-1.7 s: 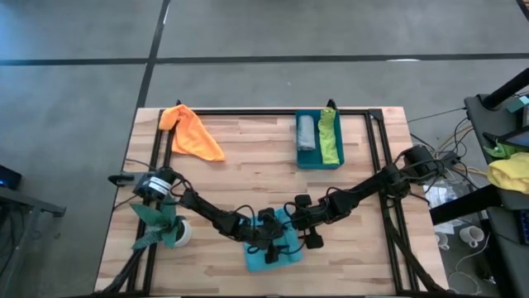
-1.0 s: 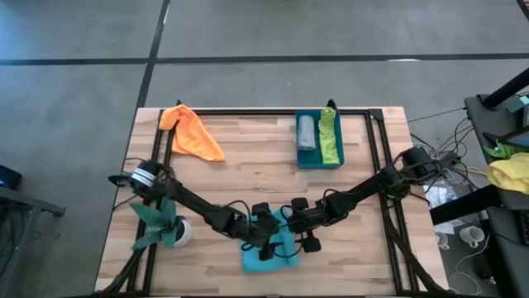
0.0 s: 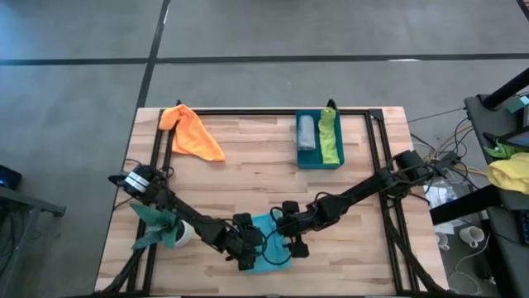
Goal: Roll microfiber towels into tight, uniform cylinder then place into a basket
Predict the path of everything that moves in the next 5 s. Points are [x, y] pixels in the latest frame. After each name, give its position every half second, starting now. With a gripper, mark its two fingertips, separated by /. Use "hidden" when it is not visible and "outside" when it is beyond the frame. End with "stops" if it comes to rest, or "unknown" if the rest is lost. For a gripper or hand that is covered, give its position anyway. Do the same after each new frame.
robot's left gripper: [258, 232]/[259, 251] [257, 233]/[259, 252] [253, 240]/[256, 258] [273, 232]/[275, 252] [274, 233]/[278, 252] [273, 233]/[280, 250] [274, 236]/[280, 254] [272, 237]/[277, 256] [273, 238]/[278, 257] [276, 238]/[280, 260] [261, 236]/[265, 259]
robot's right gripper: [282, 246]/[279, 225] [273, 250]/[271, 229] [274, 248]/[272, 228] [275, 247]/[273, 227] [275, 247]/[273, 227] [275, 247]/[273, 227] [275, 246]/[273, 226] [292, 240]/[286, 220] [286, 245]/[281, 225] stops

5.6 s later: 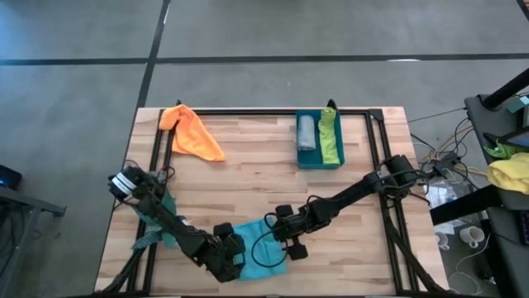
light blue microfiber towel: [258, 249] [256, 251] [255, 252] [253, 254] [251, 254] [249, 254] [249, 254] [250, 251] [258, 244] [280, 234] [283, 234]
robot's left gripper: [241, 241]/[245, 262] [237, 246]/[241, 267] [239, 243]/[242, 265] [239, 243]/[242, 264] [238, 242]/[241, 263] [251, 236]/[253, 259] [254, 232]/[257, 253] [252, 230]/[255, 251] [266, 217]/[268, 238] [288, 211]/[289, 231] [287, 212]/[288, 232]
robot's right gripper: [282, 249]/[276, 229] [276, 250]/[271, 230] [271, 251]/[266, 231] [263, 255]/[257, 235] [257, 261]/[251, 240] [257, 262]/[251, 242] [256, 262]/[251, 242] [258, 266]/[252, 245] [271, 258]/[267, 238] [294, 246]/[290, 225] [293, 257]/[290, 236]

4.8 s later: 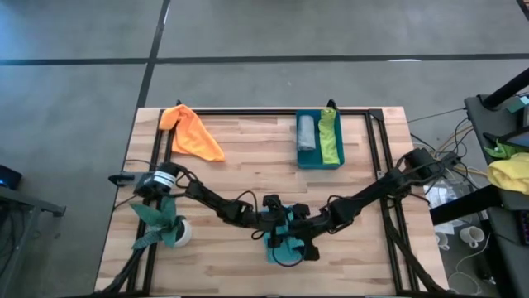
light blue microfiber towel: [283, 234] [283, 234] [281, 233] [281, 233] [280, 232] [276, 232] [268, 235] [261, 237] [258, 236] stops
robot's left gripper: [287, 211]/[289, 231] [287, 212]/[288, 232] [287, 209]/[289, 230] [285, 206]/[287, 227] [269, 224]/[272, 245] [268, 225]/[270, 246] [263, 224]/[265, 245] [257, 224]/[258, 245] [252, 226]/[254, 248] [251, 236]/[252, 257] [252, 224]/[256, 246]
robot's right gripper: [293, 249]/[289, 229] [295, 256]/[291, 235] [304, 245]/[301, 224] [302, 241]/[299, 221] [300, 235]/[296, 216] [293, 235]/[290, 215] [278, 240]/[275, 220] [264, 246]/[261, 225] [262, 241]/[262, 221] [259, 238]/[260, 219] [263, 240]/[262, 221]

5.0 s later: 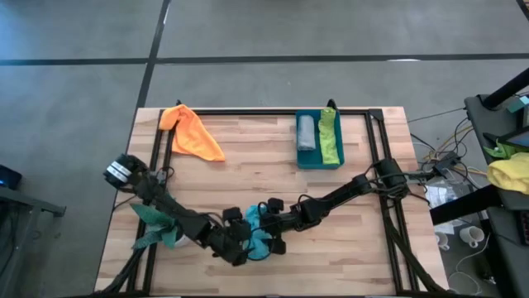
robot's left gripper: [252, 224]/[256, 246] [258, 212]/[259, 232] [257, 212]/[257, 233] [256, 213]/[256, 234] [252, 211]/[253, 232] [252, 221]/[252, 243] [247, 234]/[247, 256] [246, 233]/[247, 255] [251, 235]/[251, 257] [245, 233]/[244, 255] [247, 233]/[246, 254]
robot's right gripper: [263, 240]/[262, 221] [263, 242]/[262, 222] [271, 238]/[271, 218] [270, 247]/[272, 227] [267, 244]/[270, 224] [266, 243]/[270, 223] [266, 243]/[270, 224] [266, 243]/[270, 224] [260, 245]/[263, 225] [258, 244]/[260, 223] [253, 240]/[255, 219]

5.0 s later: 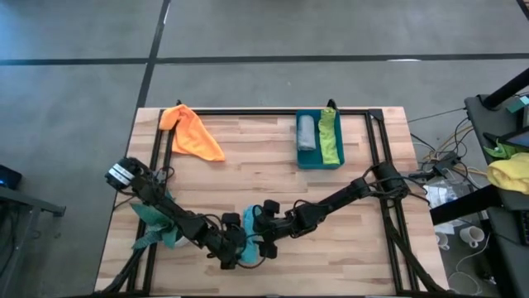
robot's left gripper: [247, 233]/[246, 254] [249, 231]/[248, 252] [244, 228]/[243, 250] [248, 217]/[250, 238] [249, 224]/[250, 245] [244, 219]/[245, 240] [243, 219]/[245, 239] [246, 220]/[248, 241] [249, 218]/[251, 238] [249, 222]/[251, 242] [251, 222]/[254, 242]
robot's right gripper: [253, 240]/[255, 219] [248, 241]/[249, 221] [249, 242]/[250, 222] [248, 243]/[248, 223] [248, 243]/[249, 223] [252, 242]/[251, 221] [247, 255]/[248, 234] [254, 260]/[253, 238] [259, 265]/[267, 248] [271, 250]/[286, 240] [262, 228]/[278, 220]

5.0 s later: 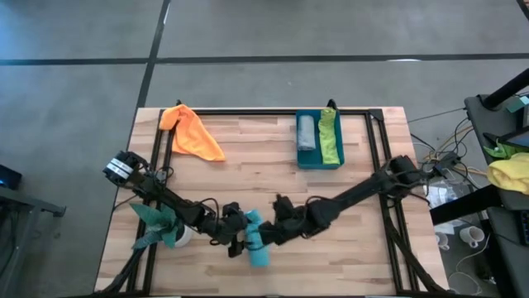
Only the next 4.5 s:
robot's left gripper: [251, 222]/[254, 242] [252, 221]/[254, 242] [235, 210]/[237, 231] [217, 178]/[223, 198] [211, 176]/[218, 194] [212, 180]/[217, 200] [212, 181]/[217, 201] [214, 183]/[219, 203] [215, 183]/[220, 203] [216, 179]/[222, 199]
robot's right gripper: [262, 228]/[278, 220] [249, 239]/[263, 226] [256, 250]/[269, 234] [248, 243]/[262, 229] [247, 241]/[261, 228] [243, 232]/[257, 219] [248, 234]/[266, 222] [249, 242]/[267, 232] [249, 235]/[265, 228] [254, 228]/[268, 225]

